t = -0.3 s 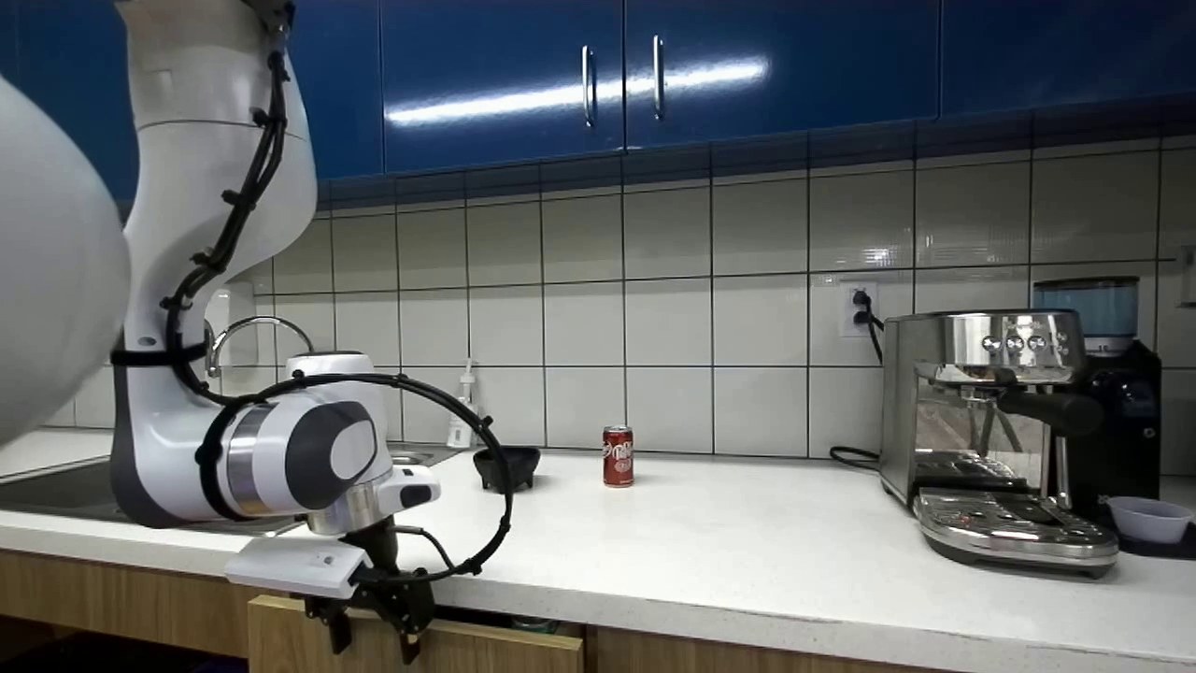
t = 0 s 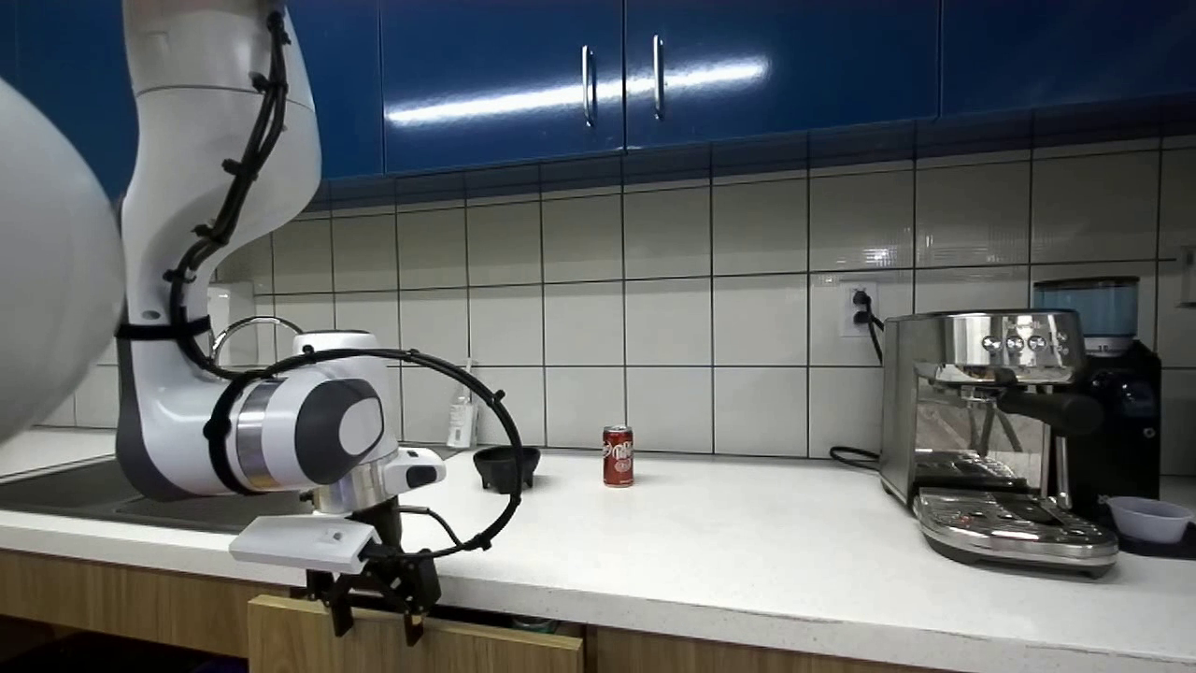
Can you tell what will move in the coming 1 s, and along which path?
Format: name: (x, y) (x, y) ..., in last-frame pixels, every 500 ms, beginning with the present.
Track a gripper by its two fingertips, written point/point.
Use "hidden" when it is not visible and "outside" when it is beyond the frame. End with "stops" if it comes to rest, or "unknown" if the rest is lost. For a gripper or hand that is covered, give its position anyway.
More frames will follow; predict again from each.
gripper: (414, 637)/(346, 632) (424, 578)/(355, 576) (432, 537)/(364, 536)

